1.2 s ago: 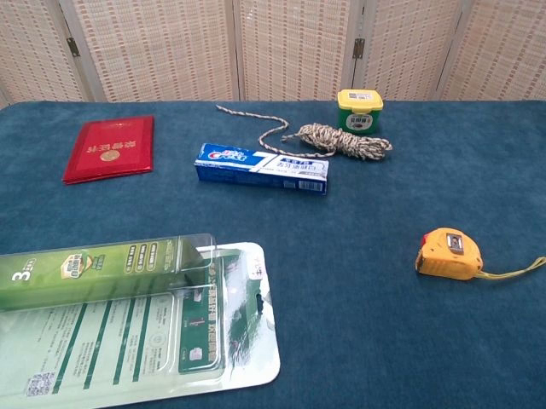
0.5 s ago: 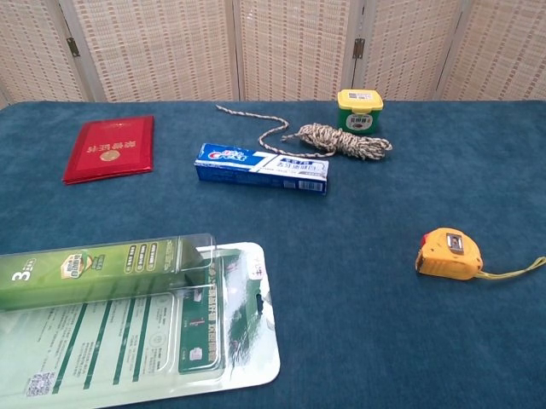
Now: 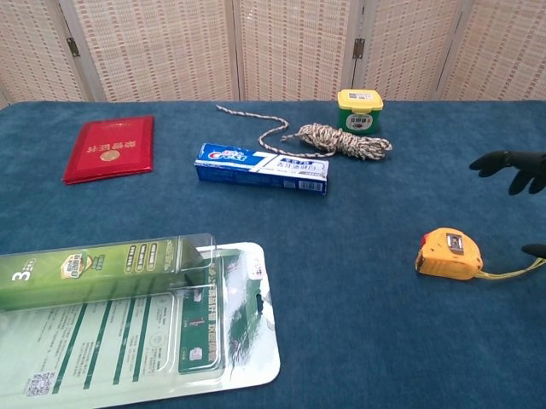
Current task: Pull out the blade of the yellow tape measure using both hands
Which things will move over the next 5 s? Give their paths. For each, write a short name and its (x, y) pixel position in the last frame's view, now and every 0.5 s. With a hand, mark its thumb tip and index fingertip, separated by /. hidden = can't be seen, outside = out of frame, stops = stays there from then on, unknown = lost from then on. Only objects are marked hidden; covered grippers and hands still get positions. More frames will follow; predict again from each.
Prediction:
yellow tape measure: (449, 254) (449, 254) (449, 254) (438, 246) (394, 207) (314, 149) (241, 129) (207, 134) (188, 134) (180, 134) (180, 134)
left robot hand: outside outside outside outside outside (53, 128)/(76, 49) (113, 125)/(127, 60) (140, 125)/(145, 67) (156, 127)/(158, 70) (163, 131)/(164, 75) (164, 134)/(164, 80)
right robot hand: (523, 249)/(471, 167) (470, 264)/(424, 213) (466, 275)/(423, 229) (449, 270)/(411, 229) (401, 228)/(368, 191) (321, 170)/(292, 134) (249, 149)/(226, 112) (216, 153)/(195, 118) (196, 153)/(176, 118) (187, 153)/(168, 117) (186, 152)/(167, 116)

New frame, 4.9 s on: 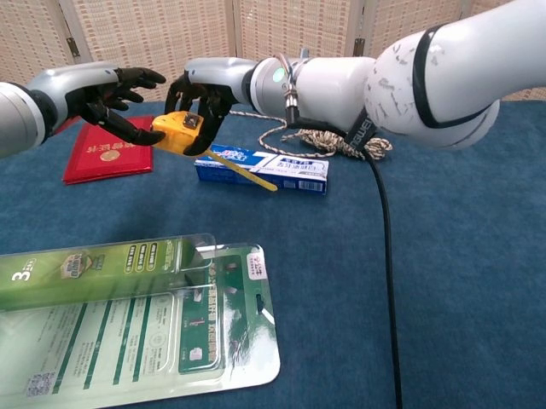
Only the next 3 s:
yellow tape measure: (180, 134) (183, 133) (187, 132) (193, 129) (218, 122) (280, 114) (355, 106)
left robot hand: (164, 135)/(165, 80) (157, 132)/(155, 79) (146, 125)/(150, 96) (139, 115)/(146, 110) (123, 108)/(126, 101) (95, 105)/(98, 93) (64, 106)/(67, 95)
right robot hand: (186, 153)/(167, 116) (190, 152)/(171, 116) (195, 151)/(176, 115) (202, 149)/(182, 113) (228, 141)/(208, 106) (292, 132)/(267, 98) (368, 125)/(338, 91)

